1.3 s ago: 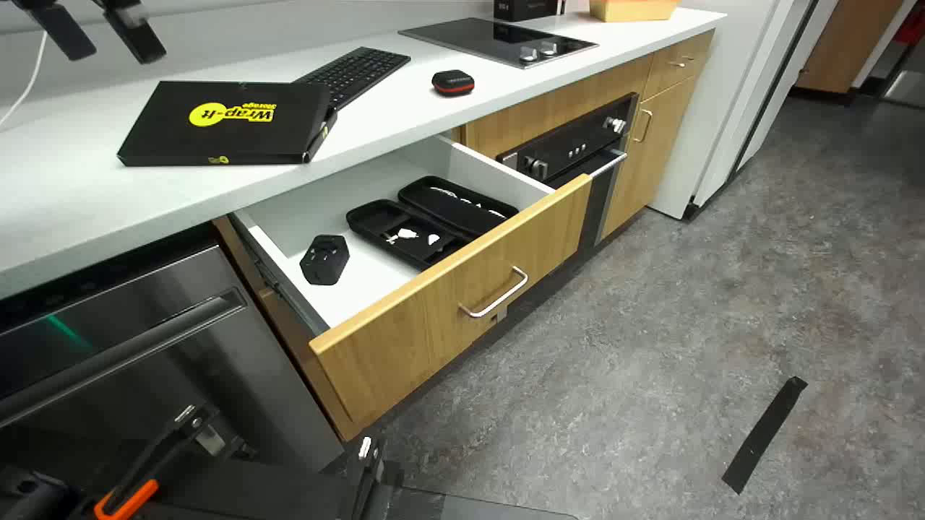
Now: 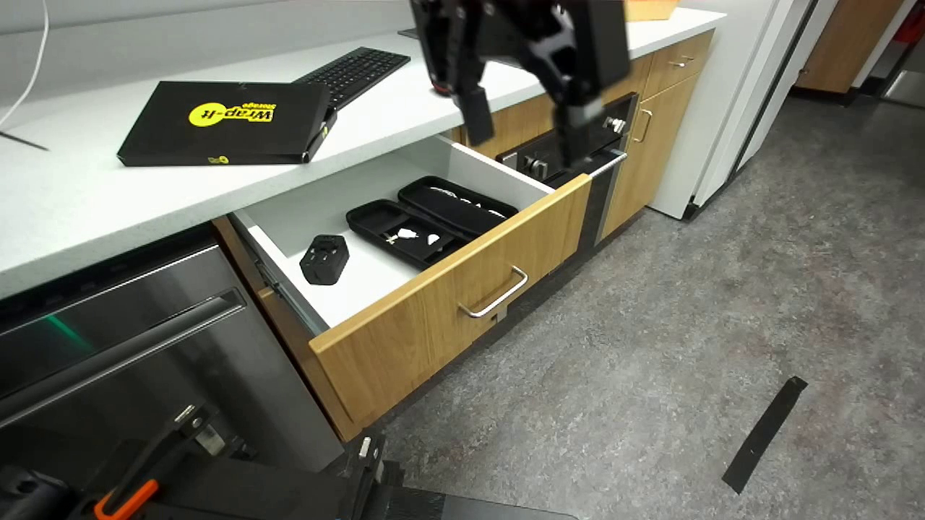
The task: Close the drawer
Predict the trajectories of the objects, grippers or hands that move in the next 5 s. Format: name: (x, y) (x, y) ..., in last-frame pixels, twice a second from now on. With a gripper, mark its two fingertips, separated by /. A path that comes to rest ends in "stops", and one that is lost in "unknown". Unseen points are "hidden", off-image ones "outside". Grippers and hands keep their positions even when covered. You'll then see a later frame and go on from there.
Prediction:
wooden drawer with metal handle: (413, 270) (413, 270) (413, 270) (413, 270) (413, 270) (412, 269) (404, 263) (389, 252) (375, 241) (362, 229) (353, 214)
black robot gripper: (481, 140)/(578, 159) (526, 186)/(622, 217) (573, 237)/(661, 279) (609, 292)/(673, 337) (593, 299)/(645, 340) (577, 299)/(627, 336) (538, 287)/(581, 318) (509, 268)/(549, 298) (480, 249)/(517, 278) (453, 231)/(486, 259) (428, 216)/(455, 241)

